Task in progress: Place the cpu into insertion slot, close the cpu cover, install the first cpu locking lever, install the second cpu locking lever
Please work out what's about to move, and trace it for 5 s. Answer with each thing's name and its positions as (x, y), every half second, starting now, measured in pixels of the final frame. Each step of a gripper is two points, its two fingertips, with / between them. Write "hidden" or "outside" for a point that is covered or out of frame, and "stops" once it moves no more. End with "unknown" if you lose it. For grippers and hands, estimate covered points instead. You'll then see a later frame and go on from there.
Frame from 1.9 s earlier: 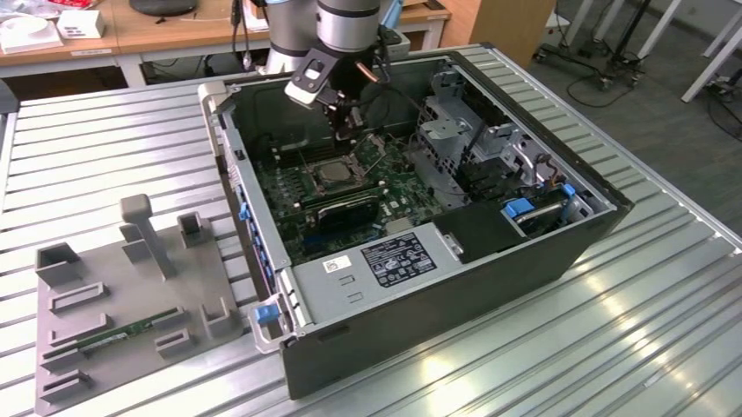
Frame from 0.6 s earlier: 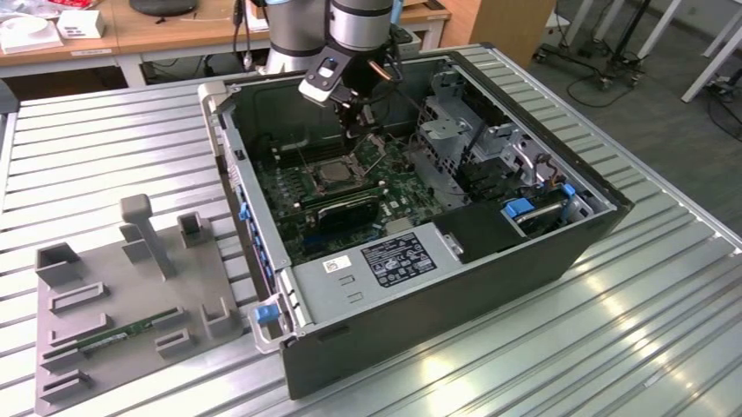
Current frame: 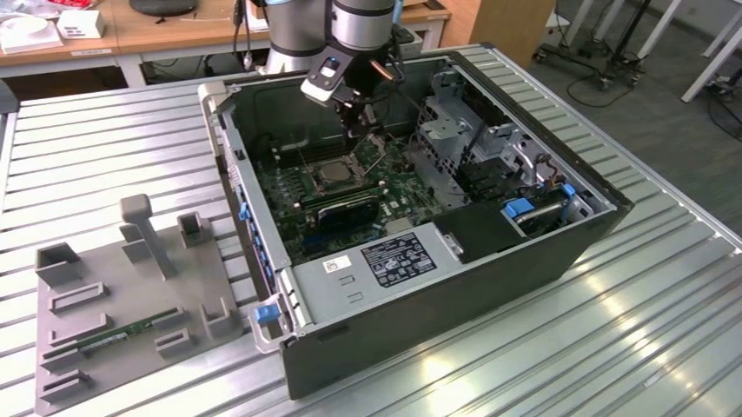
black robot gripper: (350, 147)/(355, 145) (350, 147)/(355, 145) (351, 147)/(355, 145) (351, 147)/(356, 145) (352, 147)/(356, 145) (352, 147)/(357, 145) (352, 147)/(357, 145) (354, 146)/(359, 144) (357, 144)/(361, 142) (361, 142)/(366, 140) (366, 141)/(371, 139)

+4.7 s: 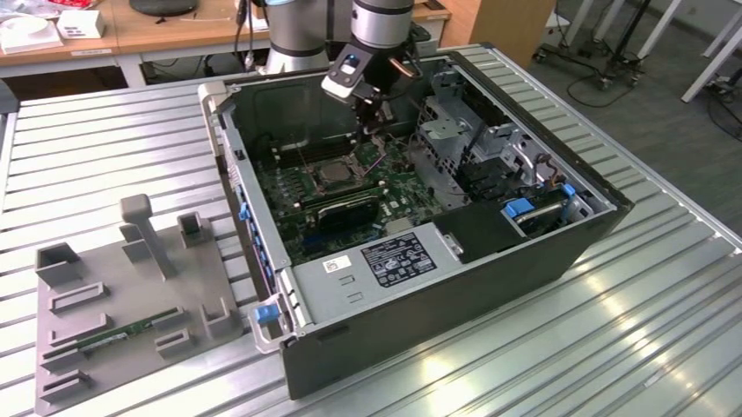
black robot gripper: (363, 141)/(368, 139) (368, 141)/(373, 138) (374, 140)/(378, 138) (379, 139)/(384, 137) (383, 139)/(387, 137) (385, 140)/(390, 138) stops

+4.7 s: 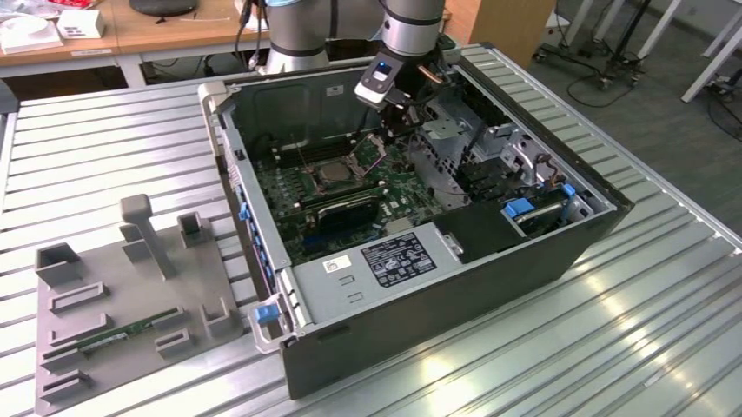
metal CPU socket cover: (369, 154) (368, 154) (367, 153) (366, 153) (364, 153) (361, 152) (357, 153) (351, 155) (346, 157) (344, 160) (341, 164)
black robot gripper: (386, 146)/(391, 144) (384, 146)/(389, 144) (382, 147)/(387, 144) (380, 147)/(385, 145) (378, 148)/(382, 145) (373, 148)/(378, 146) (369, 149)/(373, 147) (363, 151)/(368, 148) (358, 152)/(362, 150) (354, 153)/(359, 150) (351, 153)/(356, 151)

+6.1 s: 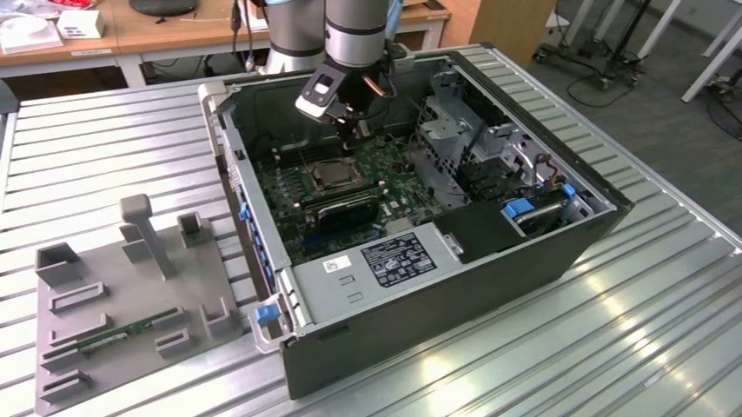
black robot gripper: (344, 155)/(349, 153) (341, 157)/(346, 154) (338, 158)/(342, 156) (334, 160)/(339, 157) (331, 162)/(336, 159) (328, 165)/(332, 163) stops

